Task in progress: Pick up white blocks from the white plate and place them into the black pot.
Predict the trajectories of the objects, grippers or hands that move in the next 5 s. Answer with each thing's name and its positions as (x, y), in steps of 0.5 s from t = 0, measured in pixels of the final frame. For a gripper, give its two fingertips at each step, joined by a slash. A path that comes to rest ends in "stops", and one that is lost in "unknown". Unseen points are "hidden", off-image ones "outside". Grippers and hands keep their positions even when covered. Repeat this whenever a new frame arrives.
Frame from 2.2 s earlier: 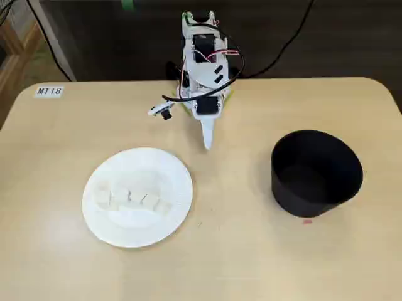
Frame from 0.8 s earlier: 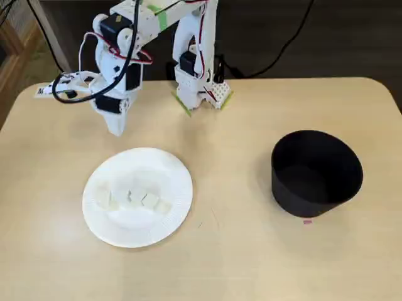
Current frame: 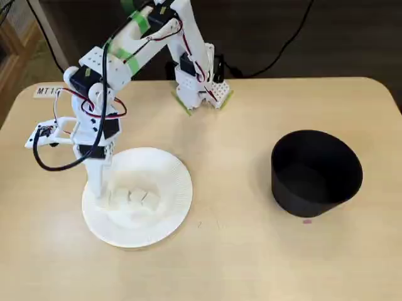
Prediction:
white block: (103, 197) (103, 197) (103, 198) (100, 194) (141, 174) (246, 152) (306, 166) (318, 194) stops
white robot gripper: (98, 198)/(107, 181) (97, 208)/(108, 186) (100, 209)/(107, 192) (98, 203)/(103, 191) (140, 182)/(144, 173) (251, 160)/(244, 153) (311, 165)/(296, 159) (305, 170)/(295, 165) (215, 163)/(211, 159) (155, 165)/(158, 160) (143, 183)/(150, 174)

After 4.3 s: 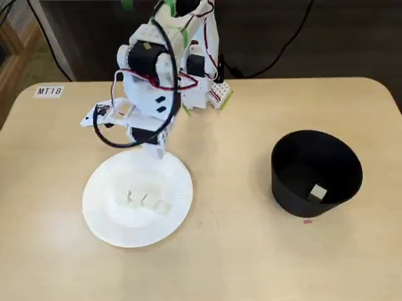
white block: (317, 194) (317, 194) (317, 194) (317, 194) (317, 194) (317, 194) (317, 194) (317, 194) (317, 194) (301, 201) (299, 199)
white block: (138, 196) (138, 196) (138, 196) (137, 196) (137, 196) (135, 195) (162, 179) (300, 146) (330, 154) (323, 191) (323, 191)
white robot gripper: (160, 159)/(161, 155) (148, 176)/(153, 169) (136, 193)/(145, 182) (133, 199)/(143, 187) (133, 201)/(142, 190) (131, 202)/(140, 191) (159, 186)/(165, 175) (306, 155)/(294, 149) (340, 163)/(325, 159) (298, 159)/(295, 157) (153, 162)/(154, 159)

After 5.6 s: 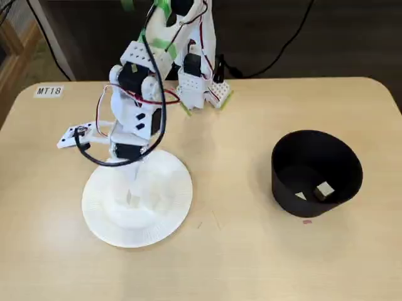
white block: (122, 196) (122, 196) (127, 194) (150, 188) (174, 182) (206, 175) (273, 164) (312, 170) (310, 188) stops
white robot gripper: (122, 194)/(133, 179) (117, 202)/(127, 183) (117, 208)/(128, 185) (144, 199)/(151, 181) (170, 191)/(174, 178) (206, 182)/(205, 173) (280, 171)/(270, 166) (300, 163)/(289, 160) (226, 163)/(225, 160) (162, 178)/(168, 171) (147, 197)/(160, 183)

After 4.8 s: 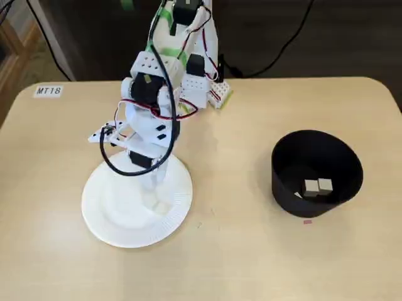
white block: (150, 201) (150, 201) (150, 201) (150, 201) (138, 211) (199, 167) (290, 148) (324, 154) (318, 169) (311, 178) (308, 182)
white robot gripper: (149, 193)/(161, 180) (144, 203)/(160, 187) (143, 207)/(158, 192) (144, 208)/(155, 196) (133, 219)/(144, 206) (199, 173)/(199, 164) (299, 151)/(286, 150) (338, 148)/(315, 151) (299, 146)/(281, 148) (236, 137)/(231, 136) (211, 139)/(211, 136)

